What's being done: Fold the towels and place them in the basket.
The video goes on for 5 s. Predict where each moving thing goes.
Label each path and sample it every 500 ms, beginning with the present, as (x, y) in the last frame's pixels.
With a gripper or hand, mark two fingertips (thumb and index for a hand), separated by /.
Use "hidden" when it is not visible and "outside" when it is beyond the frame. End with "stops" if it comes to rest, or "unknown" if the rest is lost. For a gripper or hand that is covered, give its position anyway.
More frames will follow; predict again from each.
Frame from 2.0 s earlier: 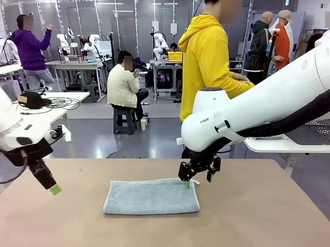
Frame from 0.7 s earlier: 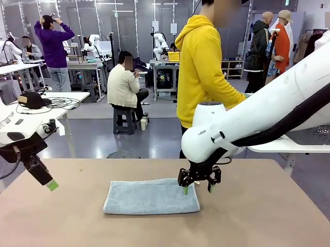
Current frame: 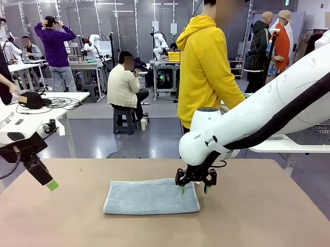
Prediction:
light blue towel: (152, 197) (152, 197) (154, 197) (156, 197) (159, 196) (180, 192) (183, 190) (176, 191) (171, 195) stops
gray towel: hidden hidden (237, 102) hidden hidden hidden hidden (263, 130) stops
hand on the left: outside outside outside outside outside outside (273, 115)/(277, 114) (273, 127)/(277, 129) (248, 136)/(250, 141) (223, 136)/(221, 140) (220, 133)/(216, 138)
hand on the right: (226, 108)/(229, 112) outside (237, 91)/(242, 94) outside outside outside outside outside outside outside outside
robot's right gripper: (205, 193)/(183, 192) (195, 197)/(192, 197) (194, 196)/(192, 195) (192, 195)/(191, 195) (196, 189)/(195, 189) (218, 177)/(217, 177) (203, 161)/(202, 161) (181, 166)/(180, 166) (163, 176)/(162, 176) (159, 181)/(150, 182) (161, 179)/(146, 181)

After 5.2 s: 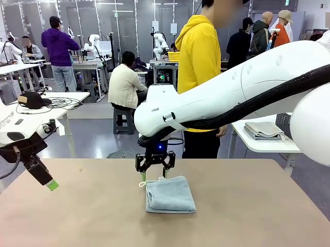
light blue towel: (170, 196) (170, 196) (170, 196) (170, 196) (170, 196) (170, 196) (170, 196) (170, 196) (169, 196) (166, 195) (162, 195)
green towel: hidden hidden hidden hidden hidden hidden (231, 94) (230, 89) (235, 87) (230, 87) (220, 91)
hand on the left: (225, 132)/(221, 136) (225, 134)/(221, 139) (224, 144)/(219, 149) (225, 139)/(221, 144) (221, 132)/(217, 137) outside (214, 119)/(211, 123) (223, 106)/(221, 111) (230, 91)/(228, 96) (234, 81)/(234, 86) (225, 84)/(225, 90)
hand on the right: outside outside outside outside outside outside (228, 85)/(230, 87) (232, 74)/(231, 77) (232, 70)/(232, 74) (229, 70)/(228, 74) (225, 75)/(226, 80)
robot's right gripper: (164, 177)/(143, 179) (166, 176)/(143, 178) (166, 176)/(143, 178) (166, 176)/(143, 178) (170, 172)/(148, 173) (198, 181)/(177, 174) (201, 189)/(183, 178) (198, 196)/(181, 184) (192, 198)/(177, 186) (178, 193)/(176, 191) (177, 194)/(176, 192)

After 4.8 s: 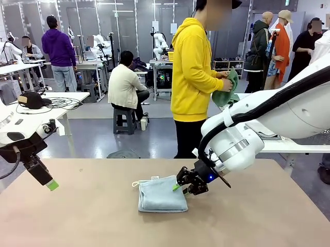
light blue towel: (162, 195) (161, 195) (160, 195) (179, 194) (203, 192) (227, 192) (251, 194) (261, 194) stops
green towel: (225, 89) (212, 95) (195, 108) (191, 116) (189, 123) (189, 129) (192, 128) (190, 126) (184, 133) (176, 136) (171, 137)
hand on the left: (231, 83)/(231, 89) (217, 85)/(216, 92) (198, 97)/(196, 105) (191, 106)/(188, 113) (186, 113)/(184, 119) (183, 119)/(181, 124) (186, 116)/(183, 122) (184, 114)/(182, 121) (164, 122)/(162, 127) (147, 127)/(145, 132) (146, 129)/(144, 134)
hand on the right: (228, 73)/(228, 77) (221, 79)/(223, 85) (201, 94)/(201, 102) (198, 103)/(197, 110) (198, 110)/(199, 115) (199, 115)/(200, 119) (199, 115)/(201, 119) (199, 118)/(201, 121) (189, 119)/(191, 122) (171, 119)/(174, 122) (166, 120)/(168, 123)
robot's right gripper: (180, 195)/(174, 190) (176, 194)/(175, 193) (176, 194)/(175, 193) (176, 193)/(175, 193) (204, 187)/(203, 187) (242, 188)/(241, 187) (270, 192)/(269, 192) (280, 192)/(277, 191) (292, 190)/(273, 182) (292, 179)/(272, 172) (291, 179)/(271, 173)

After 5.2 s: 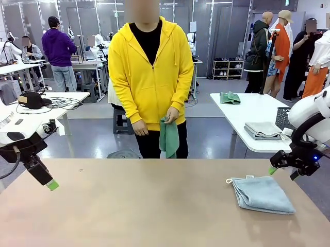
green towel: (169, 138) (169, 141) (169, 144) (163, 162) (158, 180) (152, 198) (151, 200) stops
hand on the left: (147, 130)/(145, 135) (155, 133)/(153, 138) (162, 136)/(161, 142) (149, 141)/(147, 148) (136, 146)/(133, 153) (123, 151)/(120, 158) (130, 161)/(127, 168) (157, 145)/(156, 152) (186, 137)/(183, 143) (213, 133)/(209, 138) outside
hand on the right: (166, 120)/(167, 123) (170, 119)/(172, 123) (174, 119)/(177, 122) (179, 129)/(183, 133) (184, 139)/(189, 144) (189, 150)/(195, 155) (187, 168)/(193, 172) (192, 147)/(195, 151) (203, 129)/(206, 133) (215, 114)/(218, 117) outside
robot's left gripper: (55, 187)/(47, 173) (55, 187)/(47, 173) (55, 187)/(47, 172) (44, 159)/(37, 147) (32, 159)/(27, 147) (26, 168)/(23, 155) (25, 168)/(22, 155) (25, 168)/(22, 155) (26, 169)/(22, 155) (46, 180)/(47, 158) (55, 190)/(64, 162)
robot's right gripper: (291, 179)/(271, 173) (291, 179)/(271, 173) (291, 178)/(271, 172) (283, 141)/(266, 142) (264, 134)/(254, 142) (259, 150)/(251, 163) (259, 148)/(251, 161) (259, 148)/(251, 161) (258, 148)/(251, 161) (236, 152)/(233, 173) (220, 163)/(221, 189)

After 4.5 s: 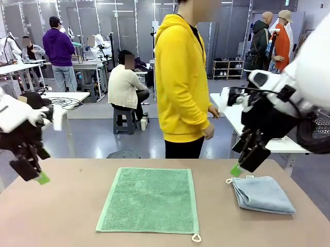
green towel: hidden hidden hidden (231, 99) (234, 100) (238, 101) (242, 102) (250, 99) (271, 78) (253, 111) (249, 111)
hand on the left: (213, 133)/(209, 138) outside outside (234, 93)/(233, 99) (238, 91)/(238, 95) (247, 86)/(246, 91) (256, 81)/(255, 86) (266, 74)/(266, 80) (282, 63)/(284, 67) (246, 108)/(243, 114) (254, 109)/(251, 115)
hand on the right: (215, 114)/(218, 117) outside outside outside outside outside outside (248, 72)/(250, 74) (258, 56)/(260, 60) outside outside
robot's left gripper: (46, 180)/(47, 158) (55, 190)/(64, 162) (78, 197)/(86, 170) (93, 215)/(98, 189) (97, 224)/(101, 199) (97, 224)/(101, 199) (97, 232)/(104, 208) (98, 235)/(104, 212) (98, 238)/(104, 216) (98, 239)/(104, 216) (102, 231)/(104, 225)
robot's right gripper: (236, 152)/(233, 173) (220, 163)/(221, 189) (208, 188)/(210, 215) (202, 211)/(205, 238) (201, 215)/(201, 241) (201, 216)/(202, 242) (199, 225)/outside (195, 230)/outside (195, 229)/outside (196, 225)/outside (195, 235)/(195, 241)

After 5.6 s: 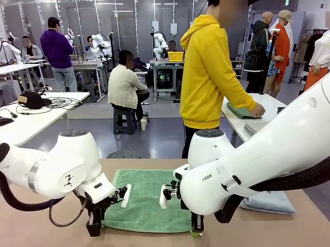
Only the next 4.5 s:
green towel: (150, 201) (148, 203) (147, 205) (147, 207) (147, 208) (147, 208) (147, 208) (147, 208) (147, 204) (147, 200)
green towel: (244, 111) (242, 107) (242, 105) (245, 108) (243, 109) (242, 109) (252, 109) (258, 122) hidden hidden
hand on the left: (265, 111)/(261, 116) (253, 111)/(250, 116) (243, 111)/(240, 116) (244, 110)/(241, 117) (247, 111)/(244, 117) (250, 111)/(247, 117) (263, 107)/(260, 112) (273, 119)/(271, 126) (266, 120)/(264, 127) outside
hand on the right: outside outside (237, 93)/(241, 95) (243, 101)/(247, 102) outside outside outside outside outside (228, 98)/(230, 101)
robot's left gripper: (103, 229)/(103, 227) (102, 228)/(102, 228) (98, 234)/(102, 223) (97, 235)/(97, 234) (97, 234)/(98, 232) (98, 234)/(98, 233) (98, 235)/(99, 233) (98, 235)/(98, 234) (101, 224)/(101, 223) (102, 211)/(102, 210)
robot's right gripper: (194, 231)/(194, 238) (194, 233)/(194, 235) (190, 223)/(189, 234) (191, 224)/(190, 238) (192, 225)/(191, 243) (193, 233)/outside (194, 236)/(195, 244) (194, 238)/(194, 241) (190, 221)/(190, 224) (191, 211)/(191, 213)

